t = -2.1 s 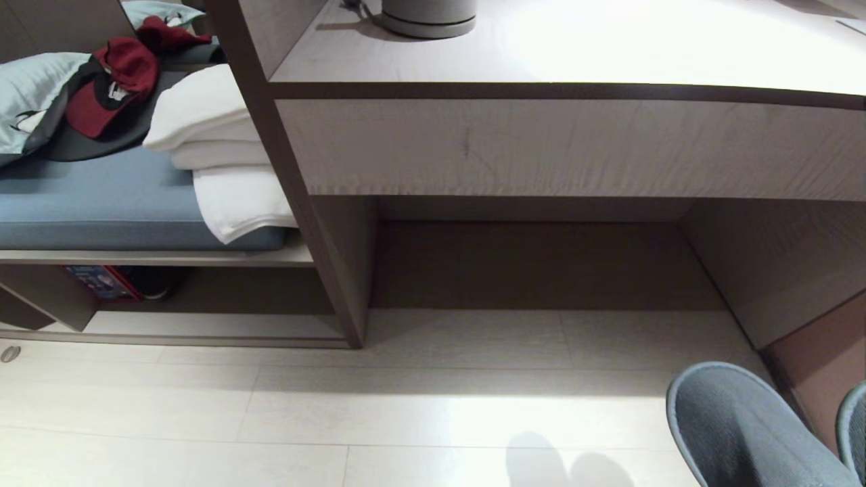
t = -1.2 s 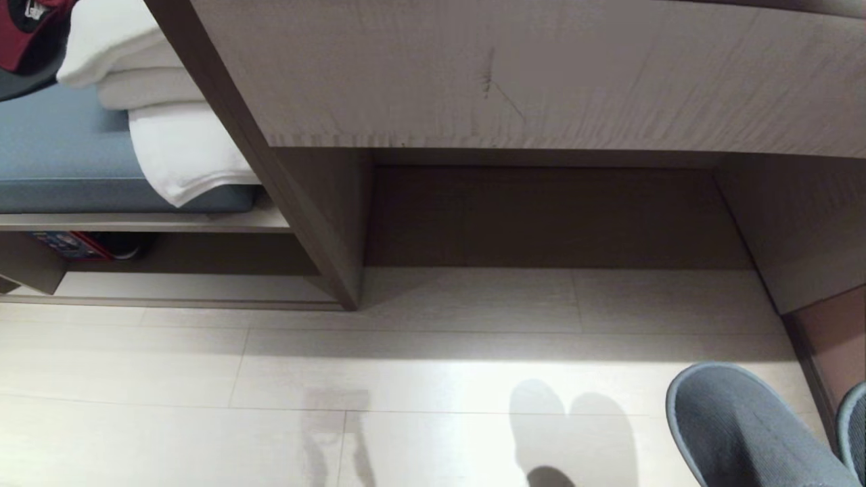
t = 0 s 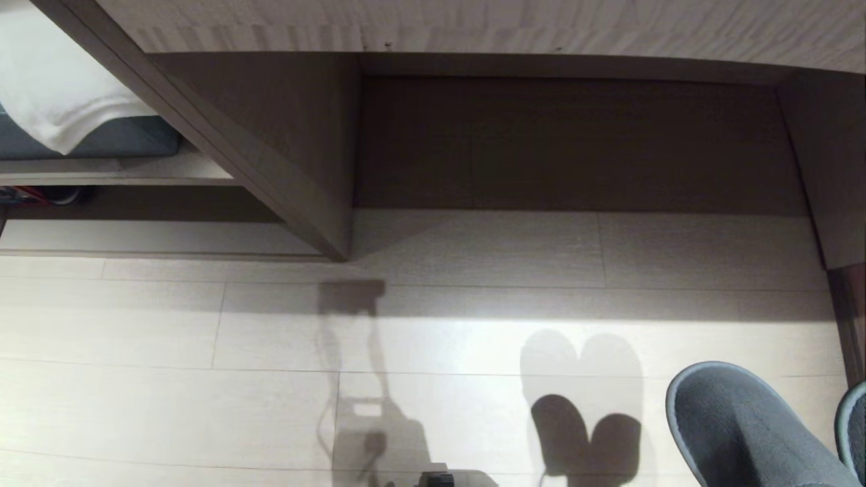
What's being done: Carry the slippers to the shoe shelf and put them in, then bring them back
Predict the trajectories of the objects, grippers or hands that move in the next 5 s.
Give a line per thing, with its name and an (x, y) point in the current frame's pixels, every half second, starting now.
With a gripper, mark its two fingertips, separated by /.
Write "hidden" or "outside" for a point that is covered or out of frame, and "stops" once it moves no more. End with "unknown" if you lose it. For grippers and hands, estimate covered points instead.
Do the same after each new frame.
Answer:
gray-blue slipper: (769, 476) (769, 476) (769, 476) (769, 476) (769, 476) (769, 475) (769, 475) (770, 474) (771, 473) (805, 411) (809, 307)

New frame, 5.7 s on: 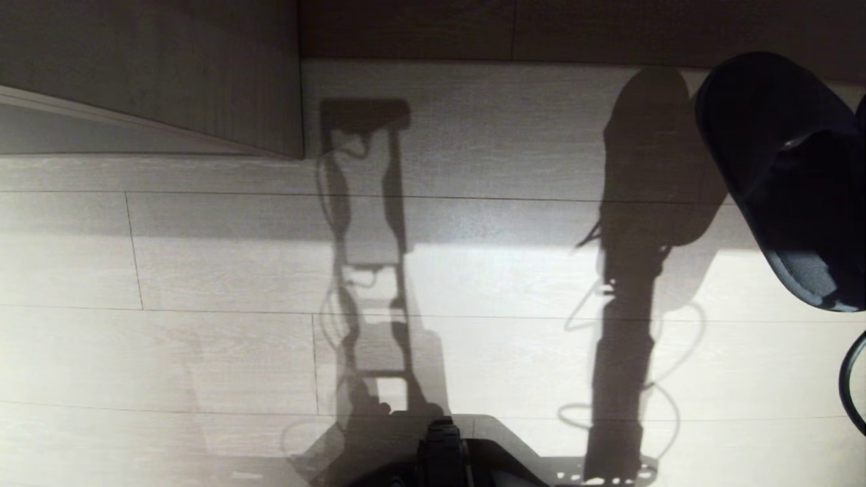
gray-blue slipper: (782, 183) (758, 136) (720, 107) (687, 102) (672, 110) (662, 120) (651, 130) stops
gray-blue slipper: (865, 203) (861, 167) (826, 139) (783, 129) (759, 139) (741, 155) (722, 170) stops
robot's right gripper: outside (833, 144)/(836, 145) (784, 113)/(786, 113) (744, 109)/(746, 110) (711, 132)/(713, 133) (690, 153)/(691, 153) (680, 162)/(682, 162) (669, 161)/(698, 165) (669, 157)/(719, 162) (671, 159)/(730, 166) (677, 170)/(742, 177)

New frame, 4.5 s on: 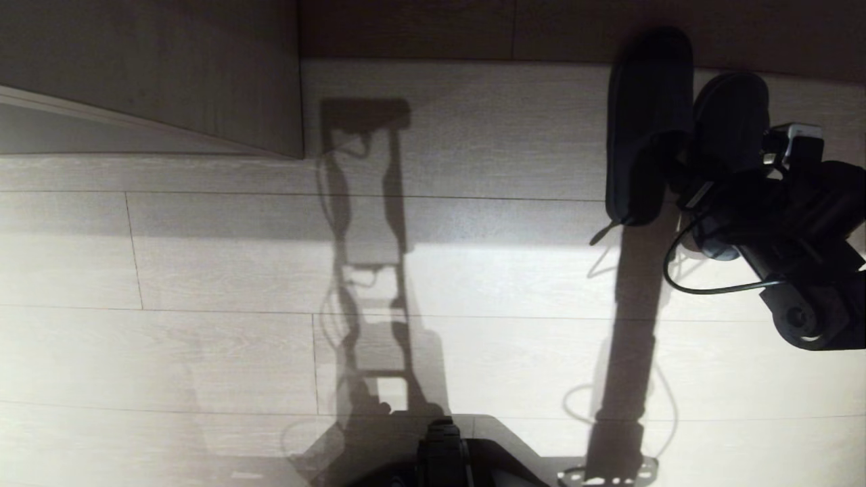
robot's right gripper: (671, 160)/(731, 167) (678, 170)/(744, 178) (712, 174)/(778, 181) (788, 215)/(790, 215) (824, 286)/(827, 286) outside outside outside stops

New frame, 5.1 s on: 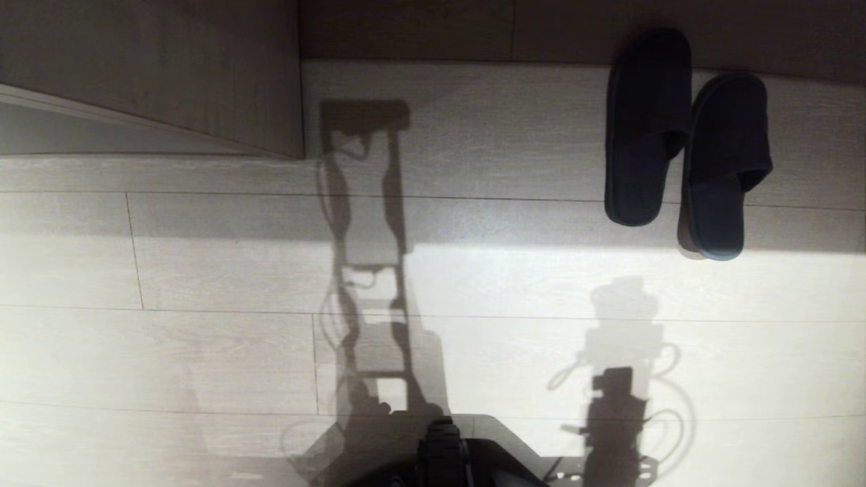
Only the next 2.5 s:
gray-blue slipper: (727, 165) (728, 165) (743, 164) stops

